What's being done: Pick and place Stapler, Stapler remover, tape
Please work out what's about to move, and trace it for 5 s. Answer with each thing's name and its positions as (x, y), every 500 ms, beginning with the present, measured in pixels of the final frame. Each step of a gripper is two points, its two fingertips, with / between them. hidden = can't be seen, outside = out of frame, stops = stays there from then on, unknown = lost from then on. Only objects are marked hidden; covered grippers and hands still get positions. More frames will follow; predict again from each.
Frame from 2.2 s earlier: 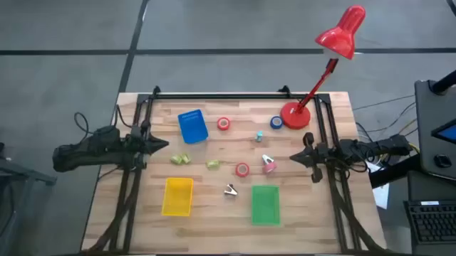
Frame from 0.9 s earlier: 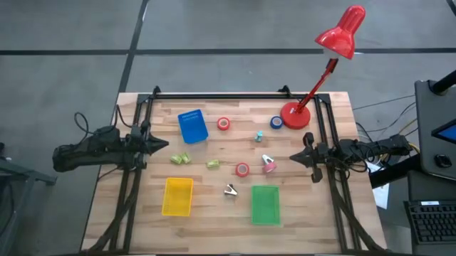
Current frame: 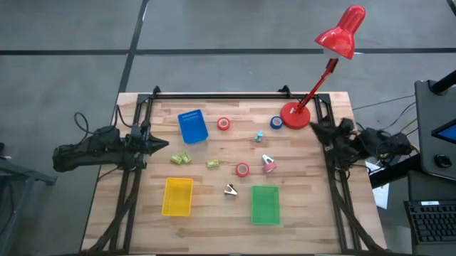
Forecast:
robot's right gripper: (310, 123)/(310, 123) (298, 121)/(298, 121) (280, 135)/(280, 135) (274, 132)/(274, 131) (264, 132)/(267, 126) (275, 158)/(274, 150) (273, 171)/(270, 163) (273, 170)/(271, 162) (266, 166)/(265, 163) (258, 178)/(259, 174) (268, 199)/(269, 196)

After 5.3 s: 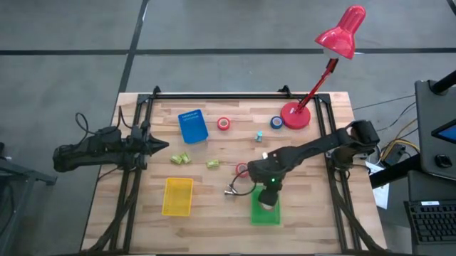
red tape roll: (242, 170) (242, 170) (242, 170) (242, 170) (242, 170) (251, 180) (261, 192) hidden hidden (263, 209) (263, 209)
robot's right gripper: (268, 203)/(269, 200) (269, 203)/(271, 198) (257, 183)/(260, 175) (244, 166)/(248, 160) (243, 168)/(247, 162) (245, 165)/(246, 165) (257, 181)/(257, 180) (266, 212)/(267, 211) (270, 214)/(270, 212) (268, 209)/(270, 203) (259, 166)/(263, 159)

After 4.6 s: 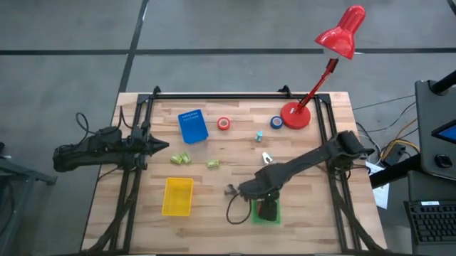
blue tape roll: (276, 122) hidden hidden hidden hidden hidden hidden hidden hidden (271, 209) (270, 209)
robot's right gripper: (269, 207)/(270, 201) (260, 157)/(263, 150) (271, 131)/(274, 126) (273, 128)/(276, 123) (273, 129)/(275, 126) (273, 132)/(273, 131) (272, 173)/(272, 172) (262, 217)/(263, 216) (262, 224)/(263, 223) (264, 218)/(265, 216) (262, 217)/(265, 211)

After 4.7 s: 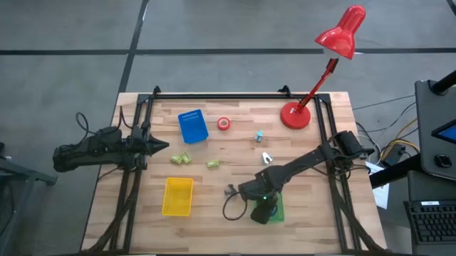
red tape roll: (224, 124) (224, 124) (224, 124) (224, 124) (224, 124) (224, 124) (224, 124) (224, 124) (224, 124) (230, 114) (235, 104)
robot's left gripper: (170, 145)/(170, 145) (169, 139)/(169, 140) (167, 134)/(166, 135) (167, 104)/(166, 104) (193, 106)/(193, 105) (211, 102)/(215, 103) (216, 105)/(221, 108) (216, 112)/(222, 118) (217, 117)/(223, 122) (220, 120)/(222, 123) (229, 113)/(230, 114)
robot's right gripper: (266, 218)/(267, 215) (257, 206)/(260, 200) (247, 161)/(250, 155) (247, 142)/(249, 137) (247, 140)/(248, 136) (249, 144)/(251, 140) (252, 147)/(254, 145) (258, 142)/(260, 140) (256, 142)/(258, 140) (255, 140)/(257, 138) (254, 135)/(256, 134)

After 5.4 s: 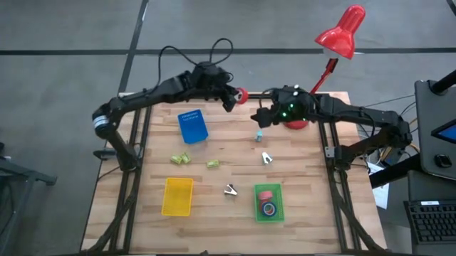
red tape roll: (240, 96) (243, 99) (246, 102) (246, 102) (258, 131) (269, 157) (269, 168) (269, 180) (267, 189) (268, 201) (269, 206)
green plastic basket: (269, 203) (269, 203) (269, 203) (269, 203) (269, 203) (269, 203) (267, 206) (266, 208) stops
robot's left gripper: (235, 89)/(237, 91) (237, 94)/(239, 96) (241, 96)/(242, 98) (241, 95)/(242, 97) (235, 94)/(239, 103) (230, 87)/(235, 95) (231, 89)/(235, 97) (231, 89)/(235, 98) (230, 90)/(235, 98) (230, 95)/(235, 103) (230, 96)/(235, 104)
robot's right gripper: (251, 118)/(256, 117) (246, 105)/(254, 104) (245, 106)/(251, 105) (247, 106)/(249, 106) (251, 119)/(253, 117) (275, 162)/(275, 158) (275, 180)/(274, 176) (277, 190)/(276, 185) (273, 193)/(272, 188) (275, 203)/(274, 199) (275, 211)/(274, 206)

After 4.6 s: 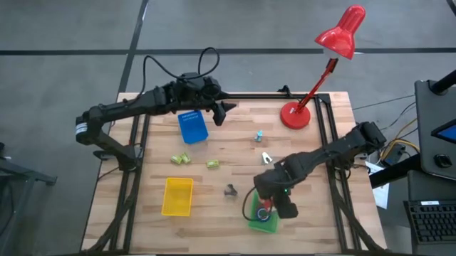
robot's left gripper: (230, 96)/(235, 104) (230, 96)/(235, 104) (230, 96)/(235, 104) (230, 96)/(235, 104) (229, 98)/(234, 106) (223, 110)/(228, 118) (223, 113)/(227, 120) (225, 110)/(230, 117) stops
robot's right gripper: (276, 208)/(275, 203) (275, 211)/(274, 206) (272, 204)/(271, 199) (273, 206)/(272, 198) (282, 211)/(279, 201) (263, 166)/(267, 158) (269, 160)/(274, 156) stops

